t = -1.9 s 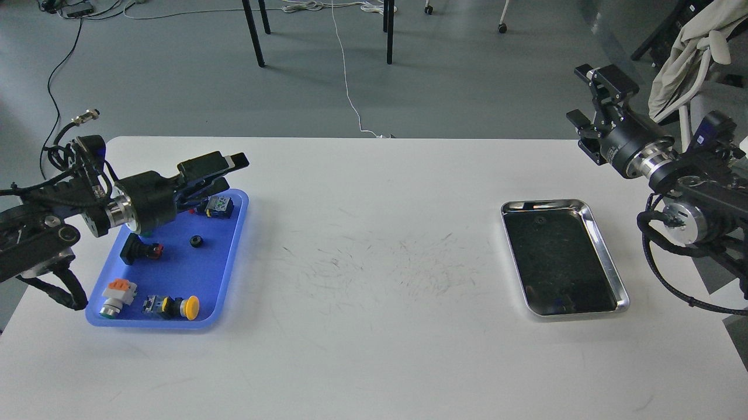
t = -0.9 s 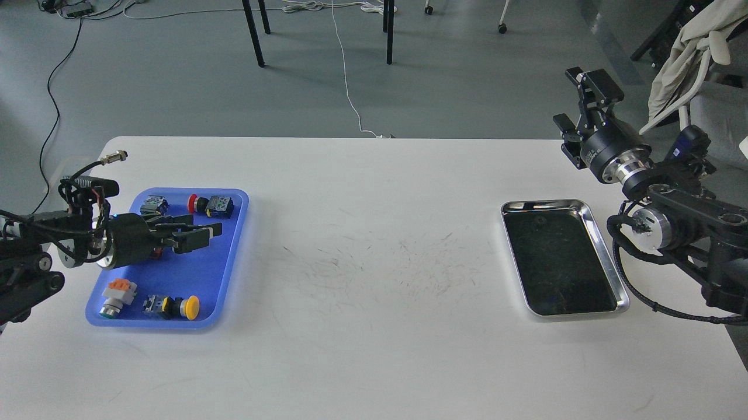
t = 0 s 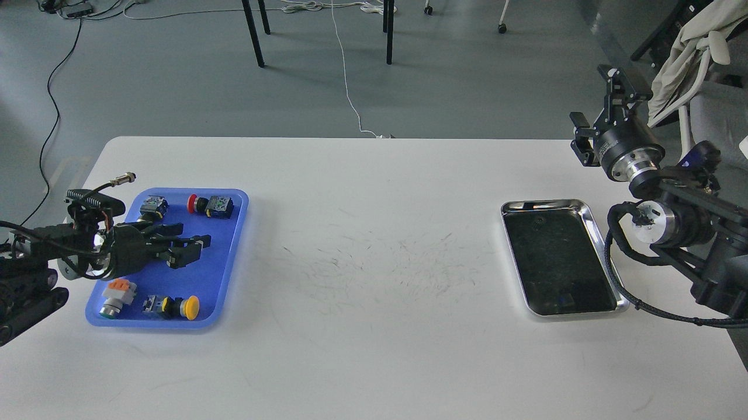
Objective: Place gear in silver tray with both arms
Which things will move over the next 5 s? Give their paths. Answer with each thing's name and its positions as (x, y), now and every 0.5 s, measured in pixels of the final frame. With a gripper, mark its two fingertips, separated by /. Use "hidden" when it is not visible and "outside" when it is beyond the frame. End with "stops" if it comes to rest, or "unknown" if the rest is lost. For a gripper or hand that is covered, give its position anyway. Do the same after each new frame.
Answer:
small black gear: (196, 241) (196, 241) (196, 241) (190, 239) (205, 213) (285, 195) (372, 217) (447, 258) (454, 268) (443, 270) (433, 275)
robot's left gripper: (208, 240)/(183, 230) (209, 244)/(188, 234) (208, 243)/(195, 236) (203, 240)/(199, 238) (207, 211)/(203, 209) (286, 187)/(283, 183) (380, 216)/(377, 211) (453, 257)/(450, 252) (441, 262)/(438, 257) (430, 260)/(427, 256) (439, 273)/(436, 268)
robot's right gripper: (602, 66)/(575, 109) (600, 67)/(573, 111) (602, 70)/(576, 113) (599, 76)/(573, 118) (598, 78)/(572, 120) (611, 65)/(582, 107) (626, 58)/(594, 100) (637, 56)/(603, 98) (638, 57)/(605, 99) (641, 62)/(609, 104) (640, 64)/(609, 106)

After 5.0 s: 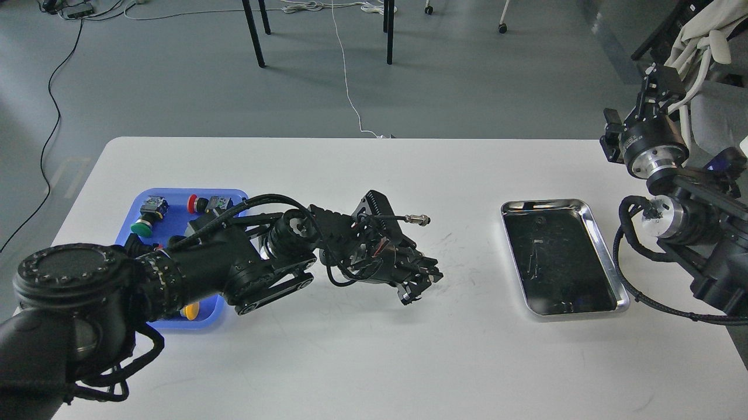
robot's left gripper: (438, 274)/(436, 269) (439, 283)/(436, 276) (441, 288)/(434, 275) (451, 280)/(440, 264) (445, 193)/(427, 180) (319, 134)/(293, 137) (241, 104)/(223, 127) (187, 87)/(183, 125) (161, 106)/(166, 145) (159, 118)/(164, 157) (159, 119)/(166, 158)
robot's right gripper: (641, 64)/(609, 106) (646, 63)/(614, 105) (645, 65)/(614, 108) (620, 64)/(597, 108) (532, 52)/(535, 94) (464, 71)/(482, 104) (407, 122)/(438, 135) (402, 205)/(434, 187) (409, 259)/(430, 225) (426, 285)/(441, 248) (430, 305)/(440, 270)

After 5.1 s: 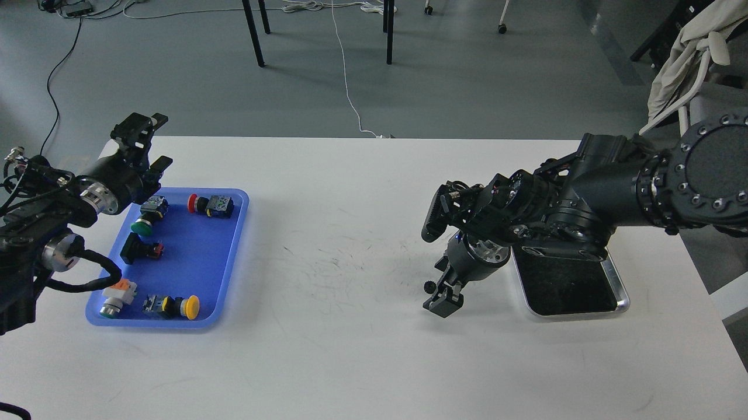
robot's right gripper: (431, 307)/(441, 275) (441, 301)/(448, 275) (437, 294)/(444, 268) (437, 299)/(445, 273) (423, 295)/(432, 269) (436, 302)/(443, 280) (436, 295)/(442, 278) (436, 296)/(442, 281) (435, 297)/(440, 284) (434, 289)/(435, 285) (436, 277)/(437, 277)

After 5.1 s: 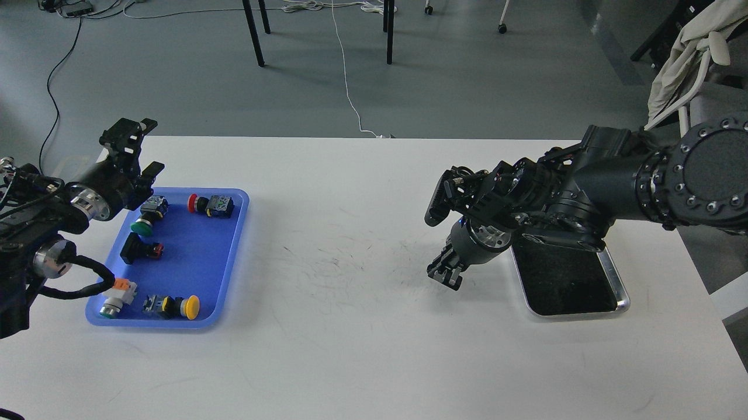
small black gear: (434, 272) (497, 251) (546, 243) (556, 260) stops
robot's left gripper: (147, 124)/(157, 163) (154, 125)/(163, 164) (155, 127)/(164, 166) (154, 129)/(163, 168) (154, 129)/(162, 168) (154, 131)/(162, 170) (150, 138)/(159, 177) (142, 134)/(151, 174) (129, 120)/(142, 161) (114, 88)/(136, 131) (114, 72)/(138, 117)
robot's right gripper: (438, 272)/(438, 271) (491, 256)/(491, 255) (554, 246)/(554, 246) (561, 260)/(561, 259) (558, 269)/(563, 261) (557, 270)/(567, 253) (535, 234)/(555, 210) (559, 149)/(591, 135) (591, 52)/(622, 60) (584, 28)/(595, 63) (563, 77)/(560, 120)

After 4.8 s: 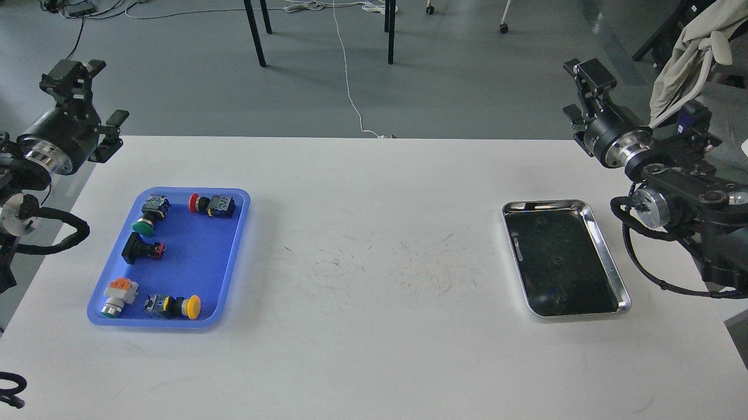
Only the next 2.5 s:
robot's left gripper: (96, 65)/(121, 110) (122, 79)/(148, 123) (116, 78)/(142, 122) (115, 81)/(144, 124) (150, 80)/(176, 124) (161, 75)/(189, 119)
robot's right gripper: (574, 57)/(572, 98) (543, 88)/(532, 133) (561, 72)/(541, 117) stops

